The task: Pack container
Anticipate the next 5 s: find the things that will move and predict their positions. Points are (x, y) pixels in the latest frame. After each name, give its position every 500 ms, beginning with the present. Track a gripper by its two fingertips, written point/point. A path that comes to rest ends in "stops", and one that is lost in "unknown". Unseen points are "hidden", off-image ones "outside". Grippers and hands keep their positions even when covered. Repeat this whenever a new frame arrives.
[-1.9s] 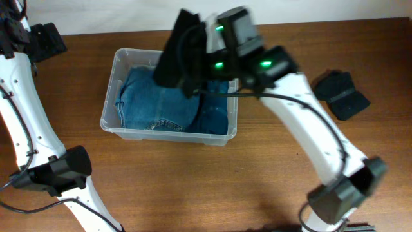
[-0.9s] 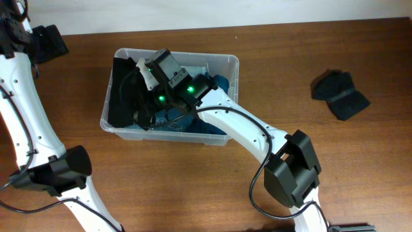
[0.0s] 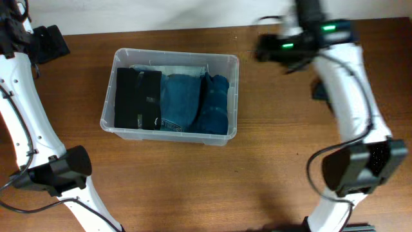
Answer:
small black taped clothing bundle: (341, 95) (341, 95) (339, 95) (327, 92) (256, 60) (189, 81) (183, 92) (188, 95) stops
right gripper: (256, 59)/(260, 37) (378, 110)/(357, 82) (341, 108)/(339, 92) (330, 102)/(330, 87) (259, 74)/(261, 54) (193, 91)/(193, 71) (188, 101)/(186, 80) (200, 103)/(198, 77) (262, 67)/(265, 38) (282, 68)/(279, 40) (298, 120)/(294, 84)

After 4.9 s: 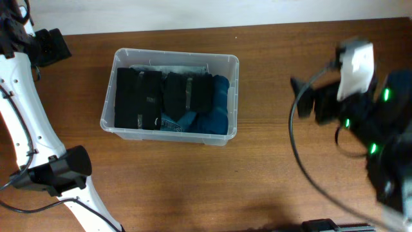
left gripper: (57, 29)/(71, 55) (57, 29)/(71, 55) (57, 29)/(71, 55) (57, 29)/(71, 55) (55, 22)/(70, 49) (58, 20)/(73, 50) (83, 65)/(99, 90) (87, 105)/(115, 114) (91, 138)/(129, 135) (95, 146)/(133, 143) (97, 148)/(135, 146)
right gripper: (301, 117)/(291, 77) (287, 133)/(307, 112) (280, 141)/(320, 133) (284, 139)/(324, 133) stops

